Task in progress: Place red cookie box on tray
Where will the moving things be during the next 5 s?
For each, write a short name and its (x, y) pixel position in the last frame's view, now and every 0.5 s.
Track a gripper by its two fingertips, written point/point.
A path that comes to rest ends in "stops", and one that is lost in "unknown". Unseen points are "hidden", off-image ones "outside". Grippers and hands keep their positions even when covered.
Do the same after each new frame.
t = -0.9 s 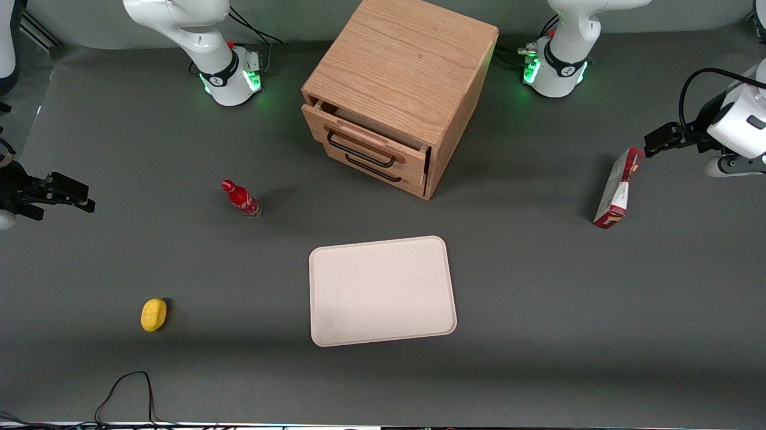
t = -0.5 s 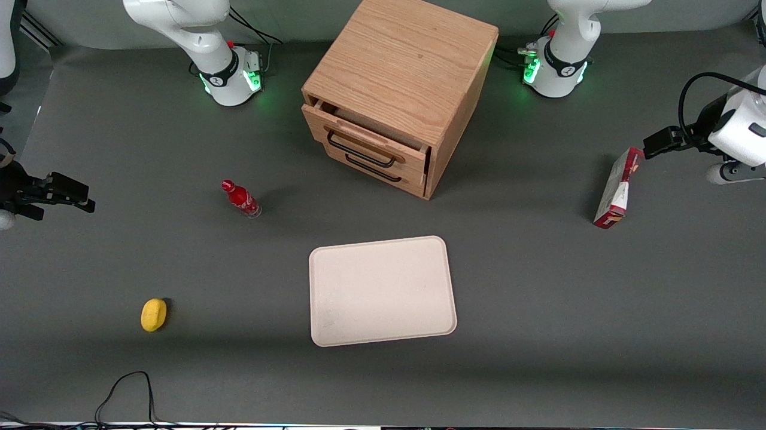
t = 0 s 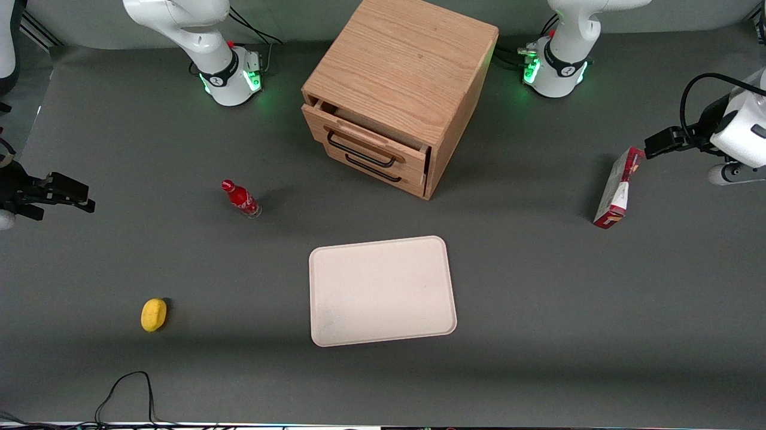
red cookie box: (618, 188) (618, 188) (618, 188) (618, 188) (618, 188) (618, 188) (617, 188) (617, 188) (616, 189) (655, 186) (700, 185)
gripper: (647, 154)/(697, 147) (659, 148)/(709, 141) (724, 128)/outside (703, 125)/(752, 138) (651, 150)/(689, 166) (616, 165)/(648, 181) (614, 172)/(643, 189) (614, 174)/(640, 189) (621, 182)/(626, 185) (642, 184)/(643, 185) (719, 167)/(721, 168)

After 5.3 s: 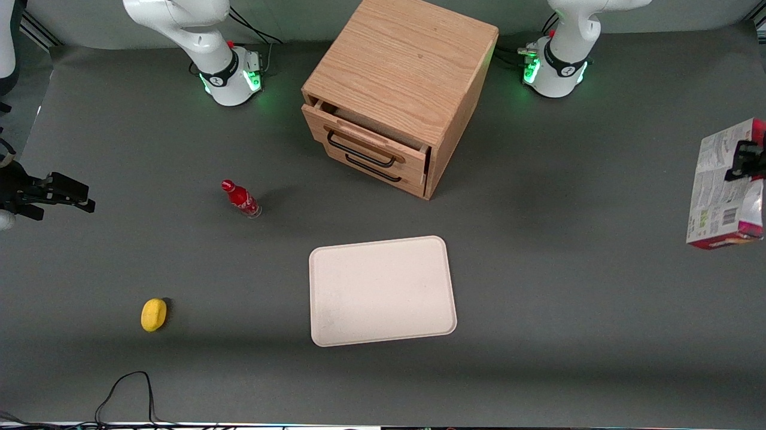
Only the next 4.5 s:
red cookie box: (728, 184) (586, 231) (485, 262) (441, 279) stops
gripper: (728, 175)/(730, 176) (585, 222)/(587, 223) (451, 262)/(453, 262) (439, 277)/(440, 277) (436, 277)/(437, 277) (425, 279)/(447, 278) (423, 281)/(459, 280) (480, 253)/(523, 252) (600, 178)/(648, 176) (674, 149)/(726, 143)

